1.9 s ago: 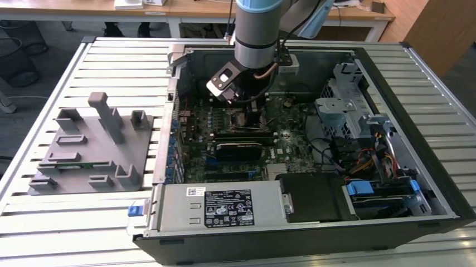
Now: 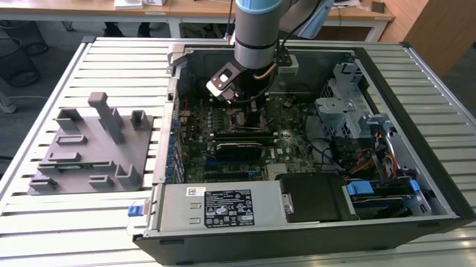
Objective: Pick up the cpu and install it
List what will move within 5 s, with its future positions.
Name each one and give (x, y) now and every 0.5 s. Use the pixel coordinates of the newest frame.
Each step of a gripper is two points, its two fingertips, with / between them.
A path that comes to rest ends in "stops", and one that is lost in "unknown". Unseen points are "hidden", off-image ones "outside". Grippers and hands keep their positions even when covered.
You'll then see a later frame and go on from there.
gripper: (248, 135)/(246, 120) (248, 134)/(246, 119) (248, 134)/(246, 118) (249, 132)/(246, 117) (249, 129)/(247, 117) (248, 124)/(247, 120) (248, 121)/(248, 121) stops

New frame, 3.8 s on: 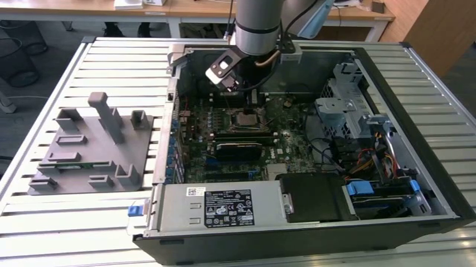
gripper: (248, 120)/(248, 120) (248, 119)/(248, 119) (248, 118)/(248, 118) (248, 117)/(248, 117) (248, 116)/(248, 116) (248, 116)/(248, 116) (248, 114)/(248, 114) (249, 113)/(249, 112) stops

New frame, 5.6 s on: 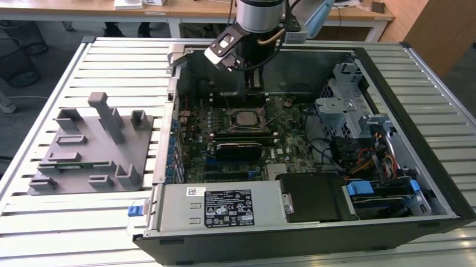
gripper: (249, 107)/(249, 107) (249, 105)/(249, 105) (250, 104)/(249, 104) (255, 104)/(254, 103) (261, 103)/(261, 103) (267, 103)/(267, 103) (272, 103)/(272, 103) (275, 105)/(275, 104) (278, 106)/(278, 106) (281, 106)/(281, 106) (285, 107)/(285, 107)

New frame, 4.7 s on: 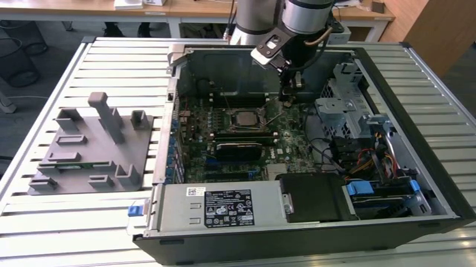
gripper: (283, 106)/(283, 106) (286, 107)/(286, 107) (289, 108)/(289, 108) (289, 111)/(289, 110) (288, 112)/(288, 112) (285, 112)/(285, 112) (283, 112)/(283, 112) (281, 112)/(281, 112) (279, 112)/(279, 112) (277, 112)/(277, 112) (274, 113)/(274, 113)

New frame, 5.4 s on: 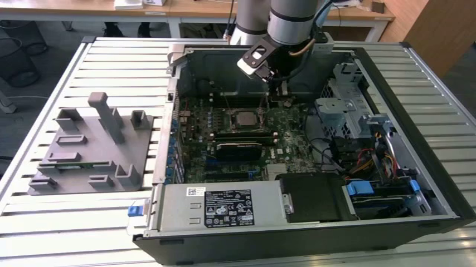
metal CPU socket load plate: (263, 107) (258, 108) (253, 111) (247, 117) stops
gripper: (271, 113)/(271, 113) (267, 113)/(267, 113) (263, 113)/(263, 113) (259, 114)/(259, 114) (253, 114)/(253, 114) (249, 115)/(249, 115) (247, 116)/(247, 116) (242, 118)/(242, 118) (239, 120)/(239, 120) (237, 123)/(237, 122) (235, 124)/(235, 124)

